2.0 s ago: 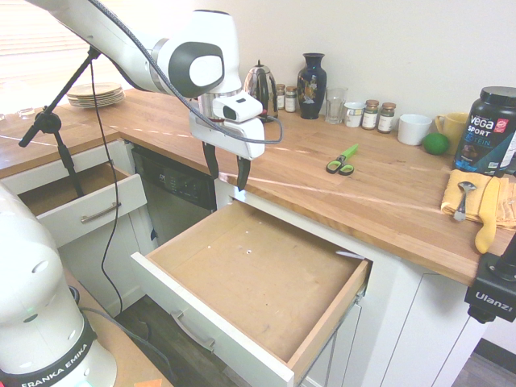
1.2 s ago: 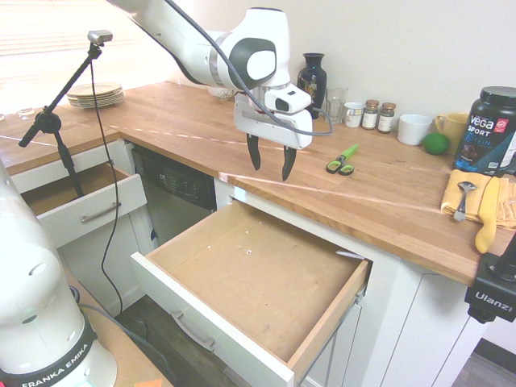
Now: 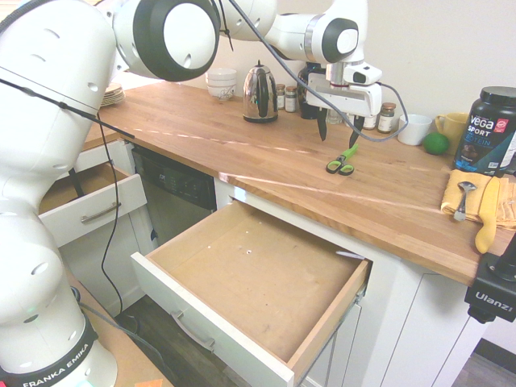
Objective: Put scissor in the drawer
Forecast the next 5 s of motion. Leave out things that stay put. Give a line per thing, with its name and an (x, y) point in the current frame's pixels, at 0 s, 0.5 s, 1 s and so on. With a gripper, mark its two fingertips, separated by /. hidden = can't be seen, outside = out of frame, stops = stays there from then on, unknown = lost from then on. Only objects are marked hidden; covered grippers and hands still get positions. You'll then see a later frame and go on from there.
green and black scissors: (343, 161) (343, 161) (343, 161) (342, 161) (342, 161) (342, 162) (342, 162) (343, 163) (344, 158) (349, 138) (348, 126)
gripper: (351, 145)/(326, 138) (356, 151)/(332, 144) (354, 160)/(331, 153) (353, 161)/(330, 154) (352, 163)/(329, 156) (352, 163)/(330, 156) (350, 162)/(336, 158) (346, 160)/(341, 159) (346, 155)/(344, 154) (351, 138)/(349, 137) (350, 124)/(348, 123)

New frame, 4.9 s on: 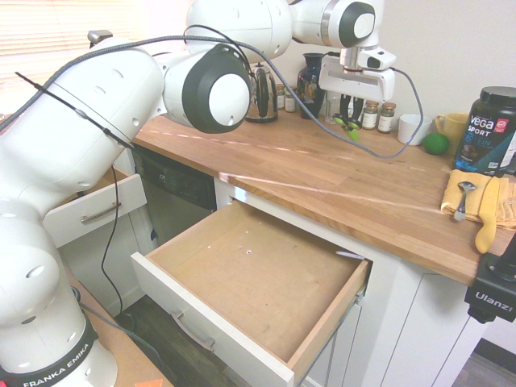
green and black scissors: (349, 127) (341, 119) (322, 117) (302, 128) (279, 151) (262, 155) (248, 166) (238, 180) (235, 200) (236, 224) (237, 248)
gripper: (350, 127)/(348, 127) (343, 120)/(341, 119) (328, 116)/(325, 116) (308, 128)/(306, 127) (285, 152)/(283, 151) (269, 157)/(267, 156) (253, 166)/(251, 165) (245, 177)/(244, 175) (232, 206)/(230, 205) (241, 222)/(240, 221) (244, 247)/(242, 246)

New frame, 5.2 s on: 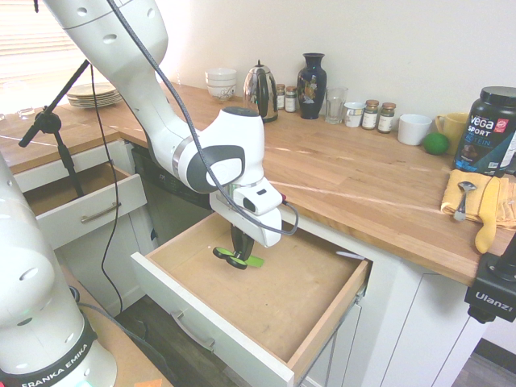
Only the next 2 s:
green and black scissors: (237, 258) (240, 269) (243, 275) (246, 274) (248, 271)
gripper: (244, 254)/(243, 253) (247, 268)/(246, 267) (250, 266)/(249, 265) (253, 264)/(252, 263) (255, 261)/(253, 260)

